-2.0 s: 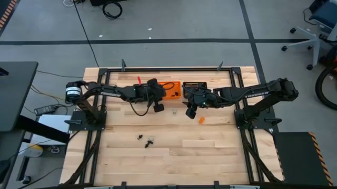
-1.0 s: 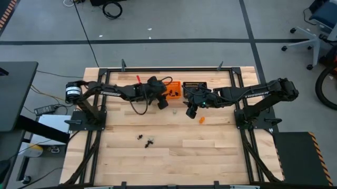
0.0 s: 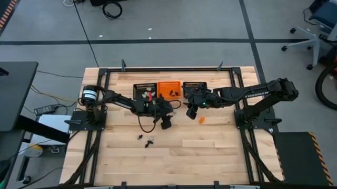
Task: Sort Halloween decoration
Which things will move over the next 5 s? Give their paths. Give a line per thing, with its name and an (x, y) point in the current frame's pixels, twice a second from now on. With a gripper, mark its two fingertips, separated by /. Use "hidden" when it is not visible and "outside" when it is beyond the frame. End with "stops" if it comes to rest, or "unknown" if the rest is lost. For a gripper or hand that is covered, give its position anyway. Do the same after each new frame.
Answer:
small white skull: (174, 112) hidden hidden hidden hidden hidden hidden hidden hidden hidden (138, 94)
robot's left gripper: (171, 111)/(173, 116) (174, 107)/(177, 112) (174, 110)/(177, 115) (175, 112)/(176, 113) (176, 111)/(177, 112) (168, 97)/(169, 98) (149, 90)/(150, 91) (145, 89)/(147, 91) (144, 91)/(146, 93) (145, 90)/(147, 94) (151, 118)/(151, 122)

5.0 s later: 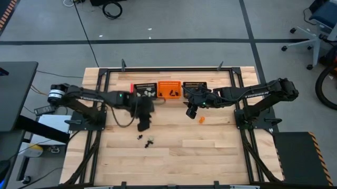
small black spider: (147, 145) (147, 145) hidden hidden hidden hidden hidden (164, 127) (164, 127) hidden hidden
robot's left gripper: (151, 118)/(151, 122) (146, 139)/(146, 144) (148, 142)/(149, 148) (147, 142)/(149, 148) (147, 143)/(147, 145) (147, 144)/(147, 144) (153, 137)/(153, 137) (164, 119)/(164, 119) (166, 116)/(166, 117) (164, 123)/(165, 128) (165, 124)/(164, 130)

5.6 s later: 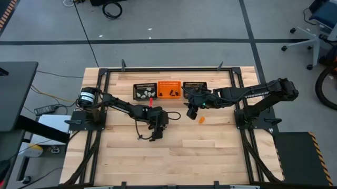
robot's left gripper: (164, 124)/(164, 130) (164, 127)/(164, 128) (166, 119)/(166, 119) (170, 98)/(170, 98) (167, 87)/(167, 88) (165, 89)/(168, 94) (168, 116)/(169, 121) (155, 133)/(155, 138) stops

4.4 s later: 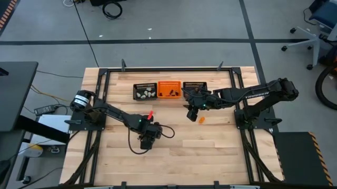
robot's left gripper: (152, 132)/(151, 137) (155, 133)/(154, 138) (155, 133)/(155, 136) (156, 134)/(156, 135) (157, 131)/(157, 134) (161, 128)/(162, 133) (164, 128)/(164, 133) (163, 130)/(163, 132) (161, 130)/(161, 131) (155, 115)/(155, 116) (150, 96)/(151, 97)

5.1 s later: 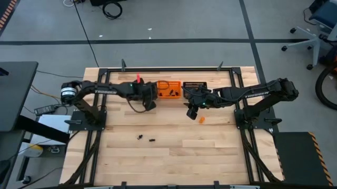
robot's left gripper: (149, 94)/(150, 95) (147, 90)/(149, 92) (150, 96)/(152, 100) (156, 123)/(156, 128) (153, 138)/(153, 143) (153, 137)/(152, 142) (151, 138)/(151, 141) (154, 140)/(154, 140) (157, 133)/(157, 133) (168, 111)/(168, 111) (167, 93)/(167, 93)
robot's right gripper: (184, 104)/(187, 98) (184, 102)/(187, 97) (184, 103)/(187, 98) (184, 103)/(186, 98) (184, 105)/(186, 100) (184, 107)/(186, 102) (184, 107)/(186, 102) (183, 106)/(186, 101) (183, 106)/(186, 101) (184, 110)/(185, 105) (184, 111)/(185, 106)

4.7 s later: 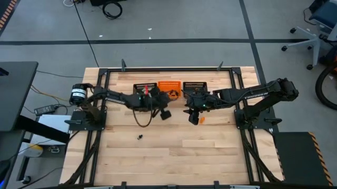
robot's left gripper: (169, 102)/(169, 102) (167, 92)/(167, 92) (165, 91)/(167, 94) (160, 116)/(161, 119) (143, 134)/(145, 138) (141, 133)/(143, 137) (139, 134)/(141, 137) (141, 136)/(141, 136) (154, 128)/(154, 128) (169, 96)/(169, 96) (168, 87)/(168, 87)
robot's right gripper: (184, 111)/(185, 106) (184, 110)/(185, 105) (183, 109)/(185, 104) (186, 108)/(187, 102) (185, 107)/(186, 102) (183, 107)/(185, 102) (183, 107)/(185, 102) (183, 107)/(185, 102) (184, 108)/(186, 103) (194, 108)/(196, 103) (198, 110)/(200, 106)

